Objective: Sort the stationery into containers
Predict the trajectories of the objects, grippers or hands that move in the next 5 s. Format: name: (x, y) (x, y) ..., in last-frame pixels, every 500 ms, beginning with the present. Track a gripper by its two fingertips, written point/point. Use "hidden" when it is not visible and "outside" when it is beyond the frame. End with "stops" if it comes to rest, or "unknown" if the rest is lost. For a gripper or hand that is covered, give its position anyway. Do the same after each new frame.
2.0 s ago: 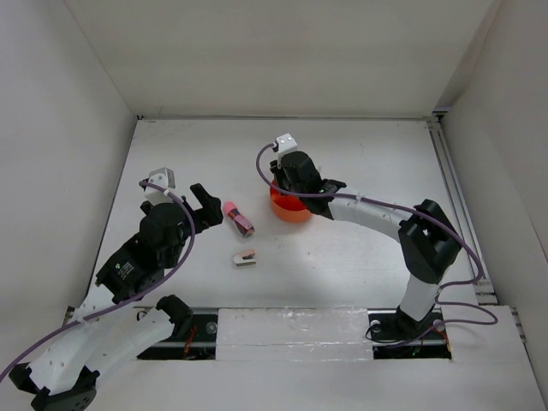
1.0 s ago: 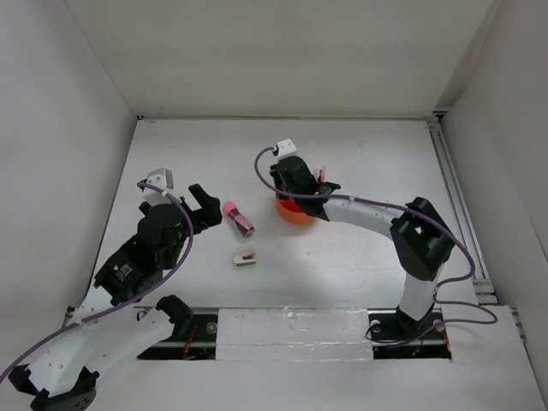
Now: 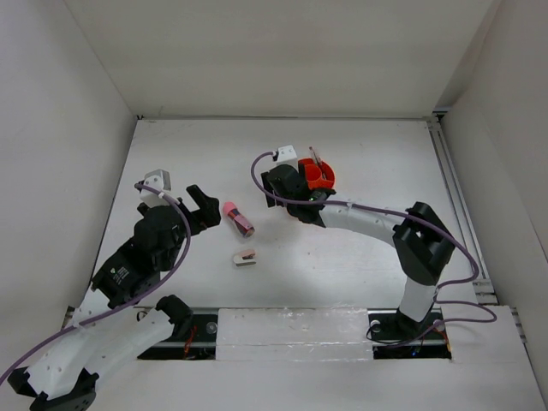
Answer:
pens: (318, 162) (307, 157) hidden (292, 168) stops
robot's left gripper: (184, 209)/(216, 199) (184, 208)/(216, 199) (183, 208)/(215, 199) (183, 209)/(215, 198) (175, 215)/(206, 200) (164, 218)/(195, 199) (171, 213)/(202, 197) stops
robot's right gripper: (273, 191)/(294, 185) (270, 183)/(294, 177) (285, 197)/(311, 188) (285, 210)/(309, 198) (253, 257)/(264, 235) (239, 277)/(241, 252) (244, 268)/(245, 245) (245, 268)/(245, 247) (247, 268)/(247, 251) (245, 264)/(245, 255) (244, 273)/(244, 264)

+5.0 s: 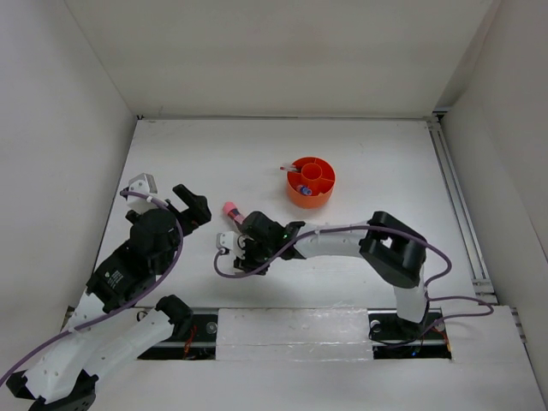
small pink and white stapler: hidden (266, 210) hidden hidden hidden (347, 150) (342, 155) (330, 160) hidden hidden hidden
robot's right gripper: (246, 274)/(246, 265) (264, 217)/(267, 208) (339, 153)/(349, 150) (352, 162)/(361, 160) (337, 159)/(347, 156) (341, 155)/(349, 154) (337, 159)/(344, 158) (330, 160)/(338, 158) (333, 168)/(341, 166) stops

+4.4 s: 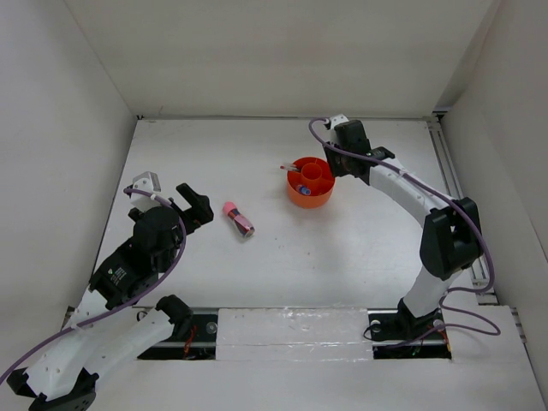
robot's right gripper: (333, 168)/(341, 165) (329, 169)/(337, 166) (326, 172)/(334, 168) (326, 173)/(334, 169) (326, 174)/(334, 170) (326, 174)/(336, 169) (326, 174)/(338, 168) (326, 175)/(339, 168) (325, 172)/(340, 165) (322, 165)/(339, 156) (250, 189)/(265, 175)

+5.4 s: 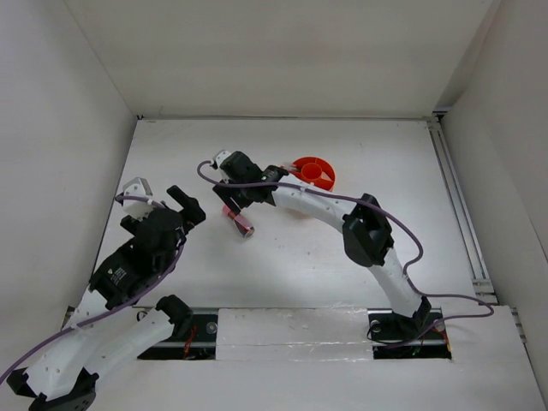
pink-capped tube: (239, 219) (239, 219) (243, 222) (264, 172) (305, 138) (314, 142) (309, 154) (309, 159) (309, 161) (311, 172) (312, 176)
robot's left gripper: (164, 217)/(194, 199) (163, 217)/(194, 199) (166, 216)/(197, 198) (170, 200)/(202, 185) (228, 179)/(262, 178) (220, 182)/(251, 178) (219, 181)/(250, 176) (222, 183)/(253, 180) (224, 184)/(254, 181) (224, 184)/(254, 181) (195, 181)/(228, 172)
robot's right gripper: (233, 206)/(247, 192) (224, 216)/(237, 203) (231, 221)/(239, 212) (236, 187)/(245, 178) (304, 117)/(313, 108) (305, 129)/(311, 118) (299, 150)/(304, 142) (299, 153)/(304, 145) (299, 156)/(303, 149) (298, 164)/(306, 152) (305, 130)/(331, 105)

